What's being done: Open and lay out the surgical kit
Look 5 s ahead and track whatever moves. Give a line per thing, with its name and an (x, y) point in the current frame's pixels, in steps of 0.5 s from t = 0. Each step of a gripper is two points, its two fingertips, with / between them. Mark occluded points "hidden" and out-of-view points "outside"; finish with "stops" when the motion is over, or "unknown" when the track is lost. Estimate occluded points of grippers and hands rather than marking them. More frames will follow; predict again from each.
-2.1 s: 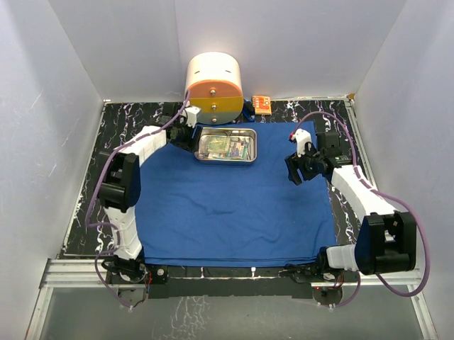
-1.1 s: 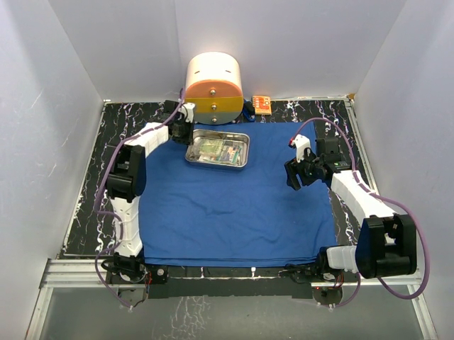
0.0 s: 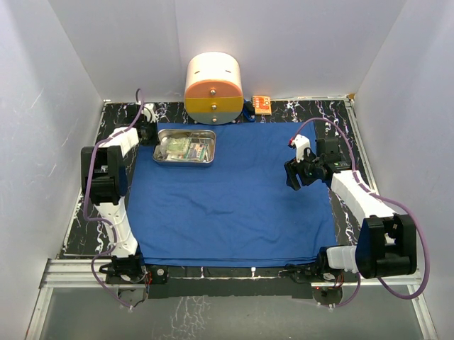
steel tray: (184, 147) (187, 147) (206, 150) (236, 152) (249, 149) (262, 147) (267, 146) (268, 145) stops
clear packet with pale green contents: (177, 147) (180, 147) (199, 151) (228, 153) (240, 150) (252, 147) (257, 146) (259, 146) (260, 146) (260, 146) (261, 138)
clear packet with multicoloured contents: (197, 150) (199, 150) (218, 152) (248, 153) (260, 151) (273, 149) (278, 148) (280, 148) stops
robot's left gripper: (158, 144)/(160, 144) (159, 145)/(161, 145) (181, 150)/(185, 150) (205, 156)/(216, 155) (209, 153)/(220, 154) (203, 150)/(215, 155) (198, 152)/(211, 159) (192, 154)/(206, 161) (189, 150)/(204, 159) stops
robot's right gripper: (287, 183)/(300, 174) (287, 183)/(300, 174) (281, 176)/(294, 168) (262, 156)/(274, 152) (264, 150)/(269, 149) (285, 146)/(287, 146) (297, 145)/(306, 144) (284, 126)/(298, 122) (264, 138)/(274, 135) (264, 143)/(271, 142) (266, 142)/(268, 142)

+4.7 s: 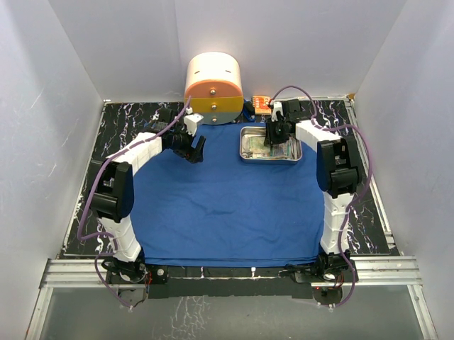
clear packet with pale green contents: (260, 146) (262, 131) (264, 128) (265, 132) (271, 151) (280, 180) (291, 206) (294, 215) stops
robot's left gripper: (188, 151)/(203, 160) (190, 141)/(205, 150) (232, 131)/(246, 134) (251, 133)/(257, 131) (261, 139)/(261, 139) (277, 167)/(278, 167) (292, 204)/(292, 204) (293, 212)/(293, 213) (294, 204)/(298, 209) (267, 171)/(274, 191) (238, 164)/(246, 187)
robot's right gripper: (265, 144)/(269, 143) (271, 131)/(272, 131) (277, 129)/(278, 129) (276, 131)/(278, 131) (273, 141)/(283, 140) (317, 135)/(336, 138) (333, 143)/(351, 148) (330, 146)/(347, 151) (329, 148)/(346, 153) (313, 138)/(329, 137) (279, 142)/(292, 138)

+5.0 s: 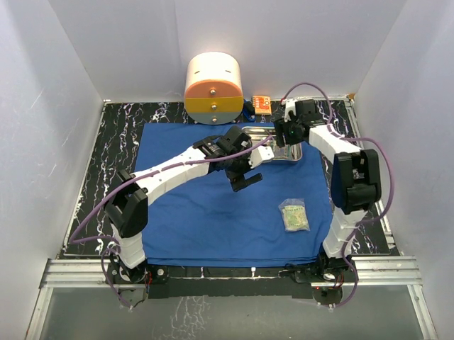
clear packet with multicoloured contents: (282, 147) (282, 147) (279, 139) (278, 128) (278, 123) (276, 126) (273, 128) (269, 156) (288, 192) (299, 214) (297, 216)
robot's left gripper: (237, 163)/(246, 187) (237, 158)/(247, 182) (229, 148)/(243, 169) (247, 129)/(269, 137) (260, 127)/(280, 129) (269, 132)/(277, 133) (274, 132)/(275, 133) (265, 156)/(265, 156) (292, 206)/(292, 207) (298, 216)/(299, 216) (296, 218)/(297, 219)
robot's right gripper: (278, 143)/(292, 139) (282, 152)/(290, 150) (285, 147)/(288, 146) (284, 128)/(287, 127) (281, 128)/(284, 128) (279, 130)/(282, 130) (276, 135)/(285, 134) (294, 135)/(309, 133) (318, 156)/(333, 157) stops

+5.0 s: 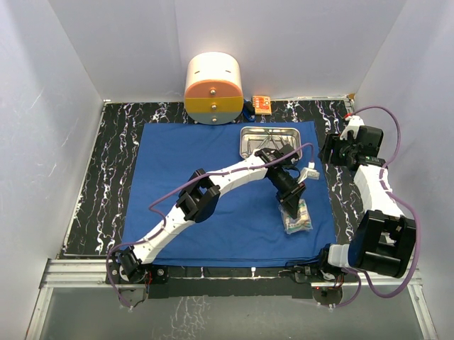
long white sealed pouch: hidden hidden hidden hidden hidden (268, 154) (265, 152) (262, 150) (261, 148) (262, 149) (270, 146)
robot's left gripper: (296, 218)/(296, 219) (294, 211)/(297, 216) (291, 202)/(296, 213) (287, 173)/(292, 194) (233, 148)/(245, 170) (197, 146)/(213, 163) stops
robot's right gripper: (320, 154)/(334, 155) (319, 154)/(334, 155) (319, 154)/(334, 155) (314, 152)/(327, 152) (287, 144)/(298, 140) (267, 156)/(277, 152) (259, 153)/(267, 148) (258, 146)/(269, 141) (259, 145)/(270, 138) (261, 147)/(269, 142) (275, 143)/(277, 142)

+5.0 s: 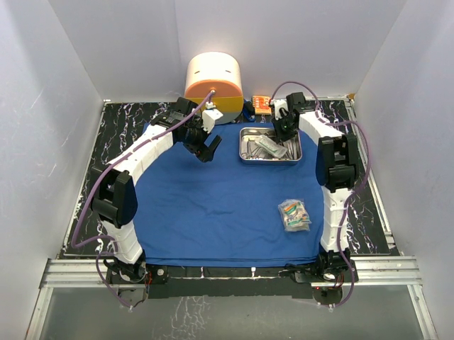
long white sealed pouch: (270, 146) (272, 147) (272, 147) (272, 147) (271, 147) (268, 130) (259, 127) (255, 129) (252, 130) (251, 131) (248, 159)
robot's left gripper: (196, 145)/(212, 159) (197, 145)/(213, 160) (197, 145)/(213, 160) (197, 145)/(213, 160) (196, 144)/(213, 159) (192, 135)/(212, 147) (219, 115)/(237, 120) (240, 119)/(248, 118) (246, 119)/(249, 119) (247, 121)/(248, 121) (243, 147)/(244, 147)
robot's right gripper: (276, 143)/(278, 142) (276, 144)/(279, 144) (271, 147)/(279, 143) (273, 148)/(277, 146) (274, 147)/(275, 147) (271, 131)/(273, 131) (263, 124)/(265, 124) (254, 129)/(255, 128) (253, 130)/(254, 129) (253, 130)/(255, 130) (267, 136)/(279, 132)

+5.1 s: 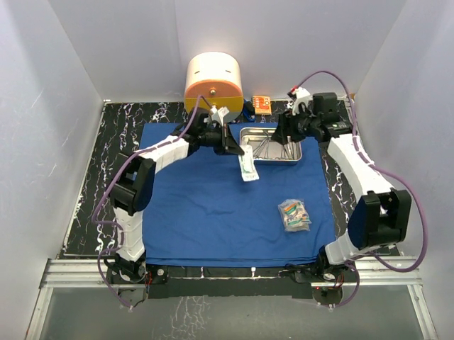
long white sealed pouch: (248, 163) (264, 210) (266, 211) (269, 214) stops
robot's left gripper: (244, 153)/(245, 153) (261, 198)/(261, 198) (263, 199)/(264, 199) (266, 204)/(267, 204) (266, 207)/(268, 206) (260, 204)/(273, 202) (242, 185)/(258, 195) (210, 163)/(227, 175) (209, 160)/(225, 171) stops
robot's right gripper: (272, 137)/(284, 133) (305, 161)/(318, 159) (311, 167)/(325, 165) (313, 166)/(327, 164) (312, 166)/(326, 165) (312, 166)/(325, 165) (288, 145)/(299, 142) (262, 139)/(272, 137) (261, 141)/(269, 139) (261, 138)/(266, 137) (263, 136)/(265, 136)

